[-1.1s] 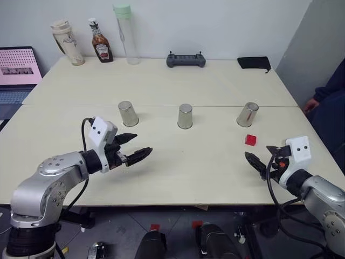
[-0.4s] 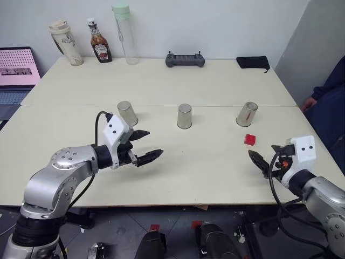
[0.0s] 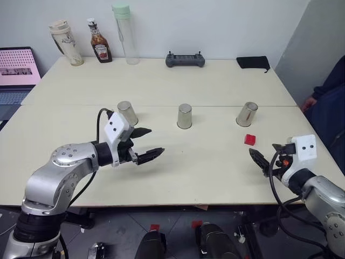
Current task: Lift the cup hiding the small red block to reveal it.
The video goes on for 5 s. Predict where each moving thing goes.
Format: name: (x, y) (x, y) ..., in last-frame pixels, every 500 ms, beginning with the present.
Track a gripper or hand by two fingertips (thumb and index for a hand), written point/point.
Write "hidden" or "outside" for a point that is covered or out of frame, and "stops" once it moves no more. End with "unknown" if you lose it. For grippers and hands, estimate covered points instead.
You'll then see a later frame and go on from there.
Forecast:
steel cup: (247, 114) (247, 114) (255, 131) (253, 118) (251, 115) (184, 117) (186, 118) stops
steel cup: (184, 116) (184, 116) (184, 116) (184, 116) (188, 118) (250, 119) (245, 115) stops
left gripper: (151, 131)/(165, 149) (152, 128)/(165, 146) (153, 126)/(166, 145) (151, 123)/(164, 141) (151, 122)/(164, 140) (150, 125)/(163, 144) (148, 122)/(163, 139) (145, 128)/(161, 143) (147, 129)/(164, 144) stops
right gripper: (249, 148)/(272, 144) (249, 145)/(272, 141) (247, 142)/(271, 138) (247, 138)/(271, 134) (245, 141)/(268, 138) (247, 144)/(270, 140) (234, 144)/(256, 134) (208, 136)/(225, 124) (183, 122)/(199, 113) (175, 118)/(191, 111) (181, 118)/(194, 112)
hand on the left: (303, 108)/(301, 111) (260, 100)/(250, 99) (263, 135)/(244, 135) (260, 125)/(243, 121) outside (191, 127)/(176, 122) (204, 116)/(181, 97) (279, 91)/(266, 84) outside outside outside
hand on the right: outside outside outside outside (184, 110)/(178, 108) (247, 111)/(242, 115) (245, 110)/(230, 118) (335, 159)/(328, 163) outside outside outside

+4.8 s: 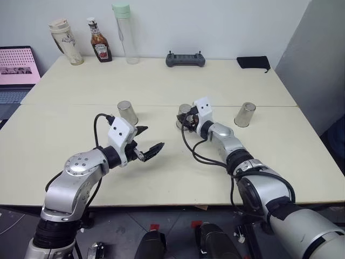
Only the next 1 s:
steel cup: (184, 117) (194, 118) (203, 120)
right gripper: (177, 116)/(190, 111) (187, 120)/(201, 113) (197, 124)/(211, 116)

